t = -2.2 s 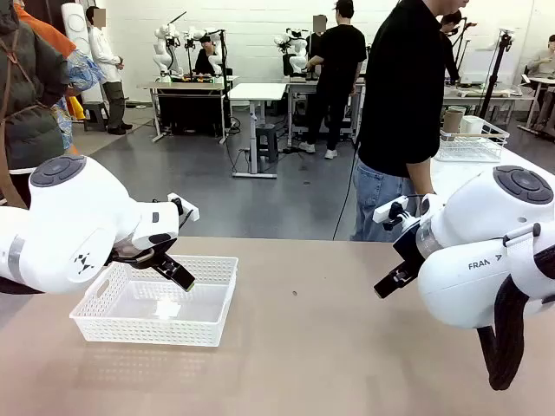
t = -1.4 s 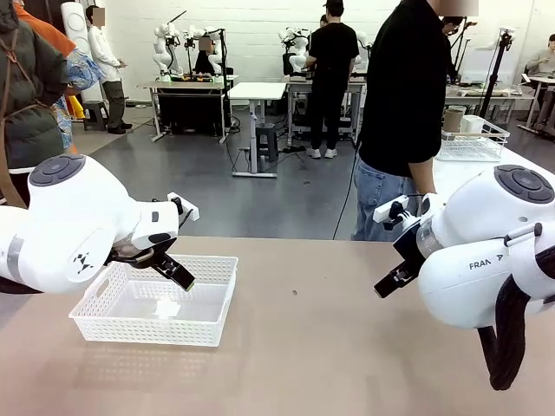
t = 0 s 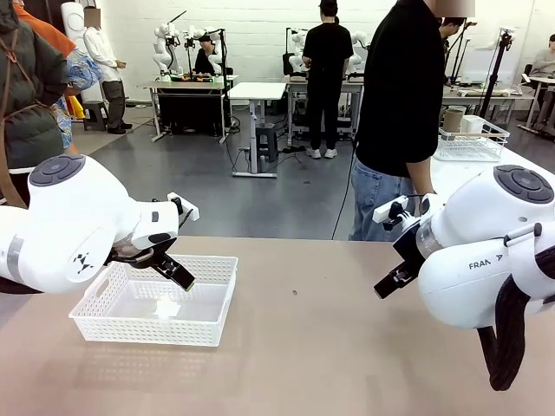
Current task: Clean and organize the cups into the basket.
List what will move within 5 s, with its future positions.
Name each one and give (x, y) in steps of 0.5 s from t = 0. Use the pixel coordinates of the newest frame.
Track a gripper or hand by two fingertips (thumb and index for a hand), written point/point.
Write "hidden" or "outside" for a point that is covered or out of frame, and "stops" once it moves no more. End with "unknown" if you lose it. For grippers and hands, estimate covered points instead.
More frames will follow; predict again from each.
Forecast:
brown cup: (452, 124) (452, 124) (452, 124) (453, 122) (459, 110) (473, 94) (486, 85) (485, 84) (482, 87) (476, 91) (464, 94)
blue cloth: hidden hidden hidden hidden (502, 159) (500, 133) (493, 107) (484, 106) (485, 115) (484, 115) (481, 99)
hand on the left: (430, 208)/(425, 218) (429, 206)/(421, 213) (428, 204)/(418, 210) outside (516, 121)/(522, 127) (493, 103)/(502, 109) (469, 86)/(481, 94) (467, 89)/(479, 97) (473, 90)/(482, 95) (474, 88)/(482, 92) (465, 83)/(473, 89)
hand on the right: outside outside outside outside (456, 88)/(462, 96) (457, 86)/(466, 91) (459, 85)/(470, 87) outside (473, 80)/(482, 75) outside outside
robot's left gripper: (188, 286)/(161, 267) (174, 279)/(150, 253) (136, 280)/(116, 245) (130, 282)/(109, 246) (135, 273)/(118, 248) (62, 218)/(73, 231) outside/(4, 232) outside outside outside outside
robot's right gripper: (410, 274)/(380, 294) (410, 246)/(381, 270) (482, 257)/(453, 296) (503, 268)/(475, 312) (501, 259)/(475, 279) (552, 246)/outside outside outside outside outside outside

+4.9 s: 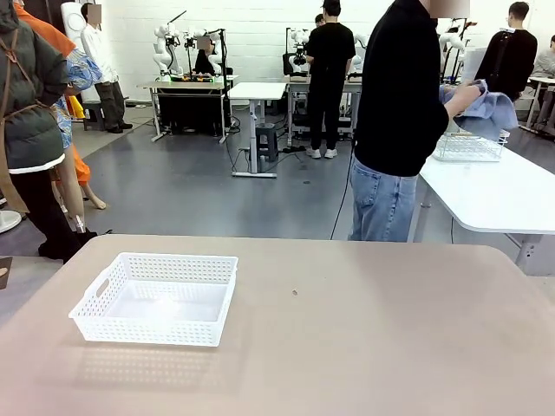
brown cup: (468, 95) (454, 91) (444, 106) (456, 124) (467, 166) (417, 285) (409, 290) stops
blue cloth: (482, 111) (473, 102) (459, 123) (450, 140) (448, 152) (455, 154) (451, 153) (442, 145) (434, 137) (432, 134) (440, 137)
hand on the left: (472, 84)/(481, 88) (472, 84)/(481, 93) (470, 89)/(478, 101) (472, 103)/(485, 117) (468, 148)/(492, 157) (402, 271)/(436, 249) (398, 262)/(427, 245) (413, 205)/(433, 198) (427, 148)/(439, 151) (440, 112)/(447, 121) (450, 110)/(457, 119)
hand on the right: outside outside (460, 89)/(470, 89) (458, 97)/(469, 98) (459, 109)/(467, 113) (475, 118)/(468, 128) (470, 117)/(464, 126) (455, 111)/(452, 118) (439, 105)/(440, 111) (433, 101)/(436, 106) (439, 101)/(444, 106)
robot's left gripper: outside outside outside outside outside outside outside (25, 259)/outside (68, 296)/(29, 290) stops
robot's right gripper: outside outside outside outside outside outside outside outside (519, 321)/(527, 332) (526, 311)/(534, 323) (522, 309)/(532, 323)

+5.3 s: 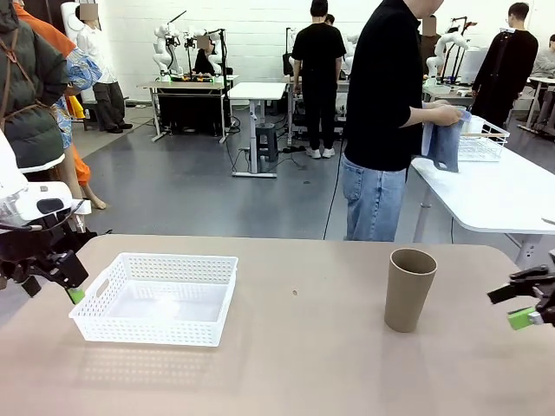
brown cup: hidden hidden hidden hidden hidden hidden (471, 93) (464, 90) (460, 97) (460, 101) (460, 104)
blue cloth: (445, 140) (439, 145) (454, 117) (460, 110) (463, 113) (466, 117) (464, 121) (464, 123) (462, 127) (459, 131) (457, 135)
hand on the left: (456, 108)/(463, 117) (451, 111)/(457, 116) (455, 88)/(466, 95) (461, 83)/(477, 92) (462, 85)/(481, 93) (461, 89)/(481, 101) (460, 94)/(474, 108) (460, 95)/(472, 109) (459, 97)/(470, 109) (459, 100)/(470, 110) (459, 103)/(471, 112)
hand on the right: (442, 101)/(449, 106) (434, 100)/(441, 107) outside outside (447, 86)/(454, 87) (448, 89)/(456, 90) outside (445, 86)/(454, 85) (452, 86)/(465, 86) (454, 89)/(468, 89) (455, 93)/(469, 92)
robot's left gripper: (76, 299)/(36, 293) (90, 303)/(50, 297) (93, 306)/(53, 300) (94, 303)/(53, 299) (94, 304)/(53, 300) (96, 303)/(54, 301) (108, 300)/(67, 301) (111, 304)/(70, 303) (113, 304)/(72, 304) (114, 304)/(73, 305) (111, 310)/(69, 309)
robot's right gripper: (490, 300)/(508, 323) (469, 300)/(491, 328) (449, 291)/(459, 315) (439, 299)/(449, 323) (440, 298)/(450, 322) (435, 291)/(443, 317) (429, 288)/(437, 315) (421, 289)/(427, 314) (409, 291)/(416, 317) (395, 293)/(404, 319) (388, 294)/(398, 320)

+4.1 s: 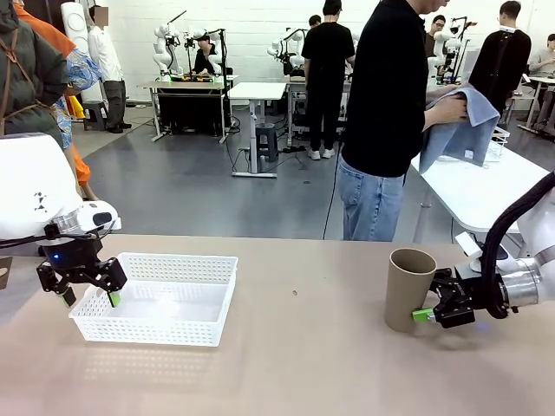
white plastic basket: (156, 300) (156, 300) (156, 300) (156, 300) (156, 300) (157, 299) (165, 299) (205, 303) (245, 308) (271, 306) (275, 305)
brown cup: (409, 290) (407, 291) (404, 291) (403, 293) (403, 293) (405, 292) (410, 282) (429, 241) (447, 200) (450, 194) (439, 195)
blue cloth: (461, 127) (459, 131) (457, 135) stops
robot's left gripper: (113, 304)/(72, 304) (114, 305)/(73, 305) (110, 311)/(68, 311) (97, 316)/(82, 316) (96, 318)/(81, 318) (89, 318)/(87, 318) (93, 318)/(91, 318) (130, 324)/(128, 324) (174, 331)/(172, 331) (204, 330)/(202, 330) (207, 328)/(205, 328)
robot's right gripper: (406, 291)/(414, 317) (392, 294)/(401, 320) (388, 294)/(397, 320) (385, 296)/(394, 319) (384, 306)/(386, 309) (385, 301)/(390, 314) (394, 289)/(401, 311) (415, 231)/(419, 251) (432, 199)/(432, 216) stops

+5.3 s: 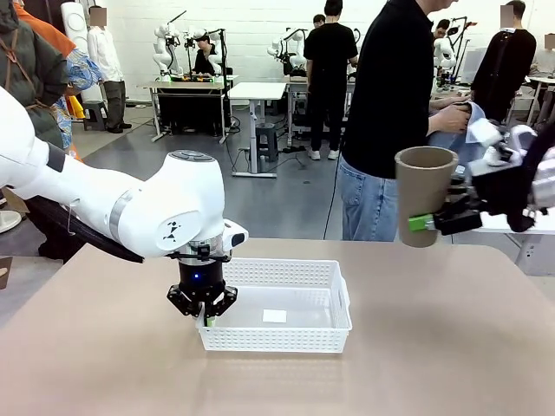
brown cup: (423, 196) (378, 221) (339, 250) (315, 278) (311, 277) (307, 277) (304, 283) (305, 299) (302, 301) (299, 309) (297, 315)
blue cloth: (456, 137) (458, 143) (460, 148) (461, 151) (460, 152) (459, 154) (454, 154) hidden hidden hidden hidden
robot's right gripper: (403, 204)/(404, 223) (354, 218)/(357, 239) (353, 261)/(362, 283) (320, 286)/(331, 309) (310, 275)/(318, 298) (312, 283)/(321, 305) (311, 288)/(320, 311) (314, 306)/(318, 328) (311, 310)/(313, 331) (307, 316)/(308, 338) (307, 313)/(308, 336)

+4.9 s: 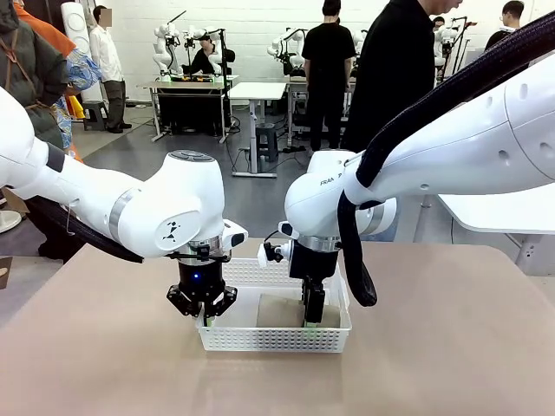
brown cup: hidden hidden hidden (449, 109) (451, 121) (454, 178) (447, 245) (428, 298) stops
blue cloth: hidden hidden hidden (458, 144) (460, 142) (460, 139) (457, 139) (452, 143) (447, 140) (435, 135) (429, 134)
hand on the left: outside outside outside (473, 100)/(482, 107) (472, 101)/(482, 109) (456, 166)/(478, 166) (435, 238)/(462, 232) (417, 271)/(445, 270) (442, 158)/(465, 167) (445, 100)/(453, 110) (444, 99)/(453, 110)
hand on the right: outside outside outside outside outside outside (460, 126)/(475, 114) (460, 124)/(474, 113) (454, 110)/(465, 106) (442, 99)/(451, 99) (438, 99)/(448, 98)
robot's right gripper: (307, 313)/(308, 336) (306, 290)/(307, 315) (359, 217)/(362, 246) (418, 225)/(430, 256) (476, 237)/(489, 266) (507, 264)/(526, 296) (505, 262)/(525, 294) (506, 262)/(525, 294) (506, 262)/(525, 294) (501, 266)/(520, 297) (463, 282)/(476, 308)

